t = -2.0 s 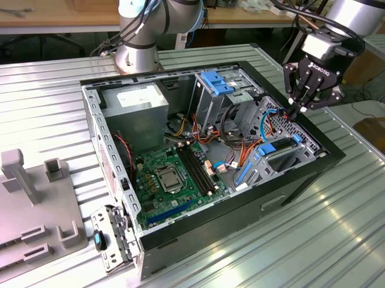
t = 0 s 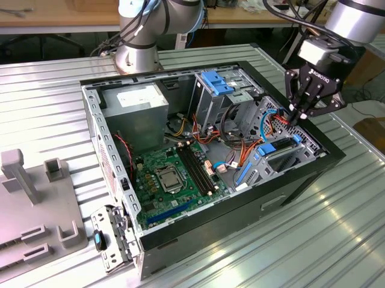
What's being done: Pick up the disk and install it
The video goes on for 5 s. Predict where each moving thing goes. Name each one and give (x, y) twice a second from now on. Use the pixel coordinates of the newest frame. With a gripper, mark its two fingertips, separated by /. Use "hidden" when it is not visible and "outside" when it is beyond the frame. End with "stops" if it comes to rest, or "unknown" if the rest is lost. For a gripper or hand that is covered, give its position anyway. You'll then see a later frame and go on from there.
black SATA power connector: (291, 124) (289, 126) (288, 129) (288, 132) (287, 135) stops
gripper: (294, 120)/(296, 122) (292, 121)/(294, 123) (291, 125)/(294, 127) (292, 129)/(294, 131) (290, 130)/(293, 132) (290, 131)/(293, 134) stops

